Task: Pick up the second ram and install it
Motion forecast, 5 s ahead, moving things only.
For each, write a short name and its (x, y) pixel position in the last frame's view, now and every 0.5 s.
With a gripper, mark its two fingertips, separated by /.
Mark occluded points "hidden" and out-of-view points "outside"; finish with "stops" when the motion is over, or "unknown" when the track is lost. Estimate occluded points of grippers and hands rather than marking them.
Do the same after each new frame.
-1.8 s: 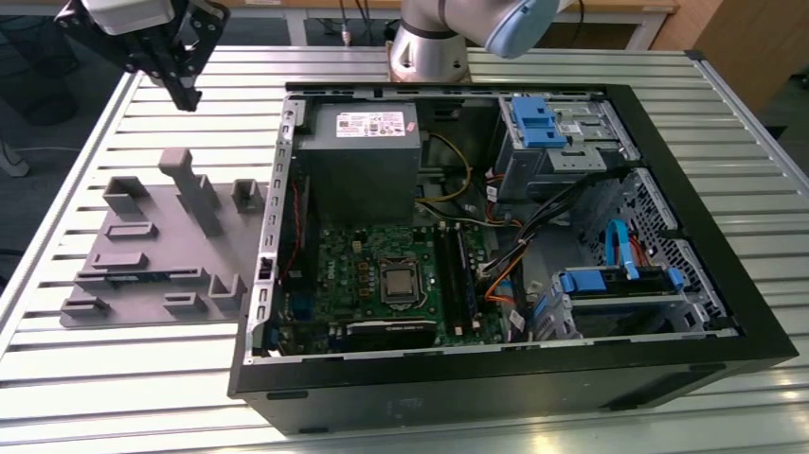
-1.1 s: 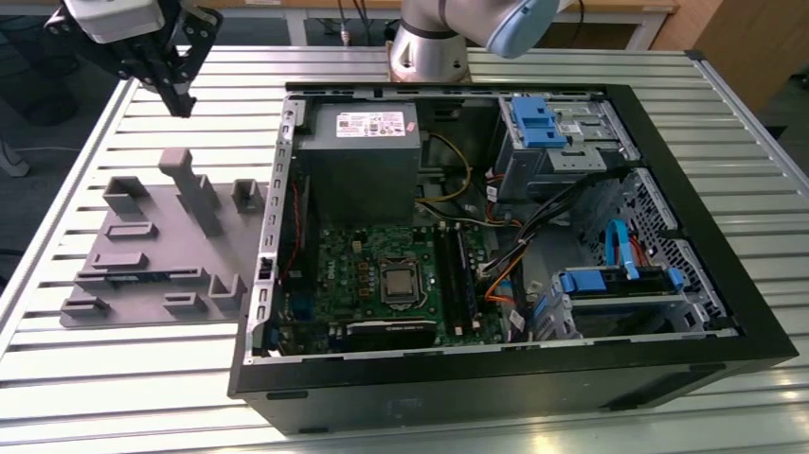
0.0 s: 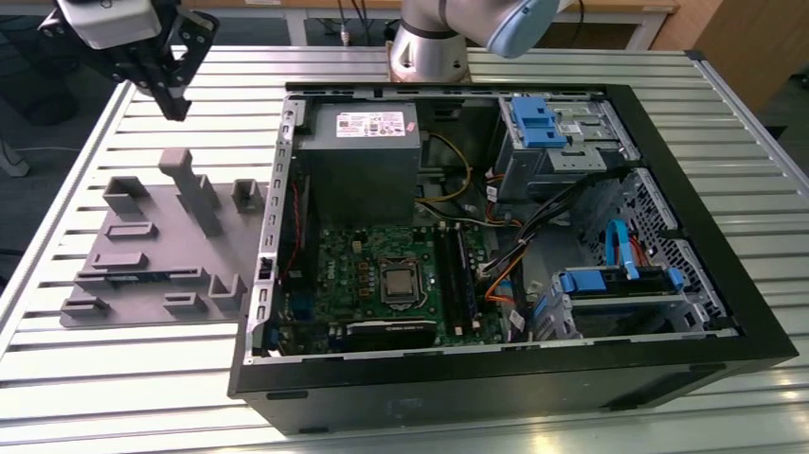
gripper: (184, 123)/(183, 123) (181, 124)/(180, 124) (176, 125)/(176, 125) (170, 125)/(169, 125) (161, 126)/(161, 126) (157, 127)/(156, 127) (151, 129)/(150, 129) (145, 130)/(144, 130) (141, 130)/(141, 130) stops

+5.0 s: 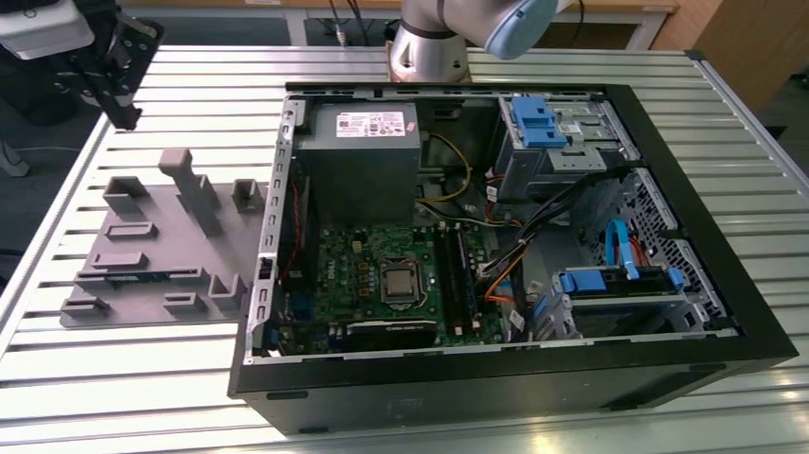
gripper: (135, 131)/(135, 131) (131, 131)/(130, 131) (121, 132)/(120, 132) (111, 132)/(110, 132) (100, 133)/(99, 133) (94, 133)/(93, 133) stops

